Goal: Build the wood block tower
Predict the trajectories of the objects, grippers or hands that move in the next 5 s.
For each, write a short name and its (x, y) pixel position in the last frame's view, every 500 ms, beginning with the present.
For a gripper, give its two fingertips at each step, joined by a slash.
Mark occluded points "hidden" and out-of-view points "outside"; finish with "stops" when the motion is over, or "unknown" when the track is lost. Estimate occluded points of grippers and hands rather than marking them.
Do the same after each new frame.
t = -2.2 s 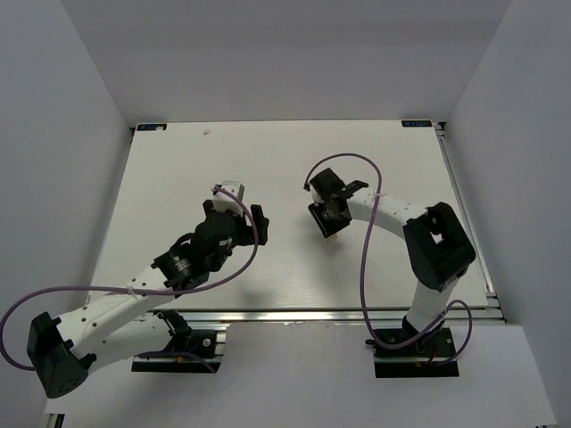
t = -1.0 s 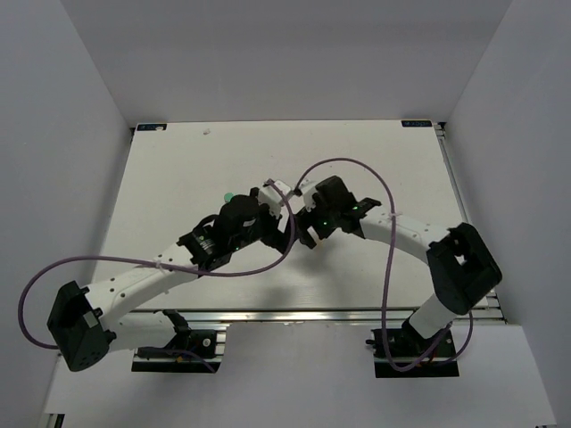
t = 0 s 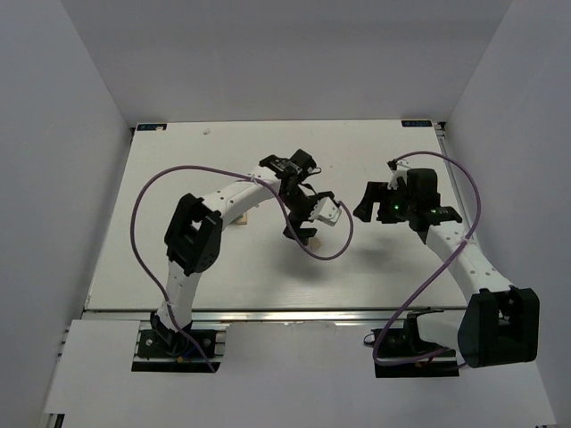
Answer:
small natural wood cylinder: (316, 243) (316, 243) (316, 243) (316, 243) (316, 243) (296, 218) (262, 194) (231, 189) (231, 192) stops
robot's left gripper: (321, 221)/(308, 245) (318, 230)/(308, 251) (320, 235)/(311, 254) (320, 235)/(313, 251) (318, 240)/(314, 248) (313, 233)/(310, 241) (258, 184)/(257, 195) (228, 182)/(228, 192) (230, 185)/(230, 195) stops

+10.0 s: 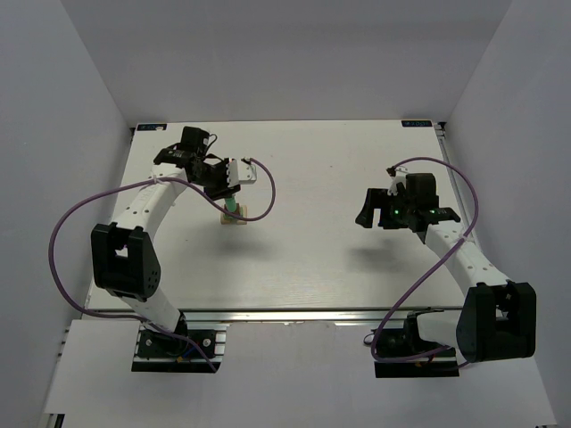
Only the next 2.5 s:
robot's left gripper: (232, 185)/(233, 197) (232, 186)/(233, 197) (231, 186)/(233, 199) (231, 185)/(233, 199) (229, 177)/(233, 205) (200, 117)/(229, 128)

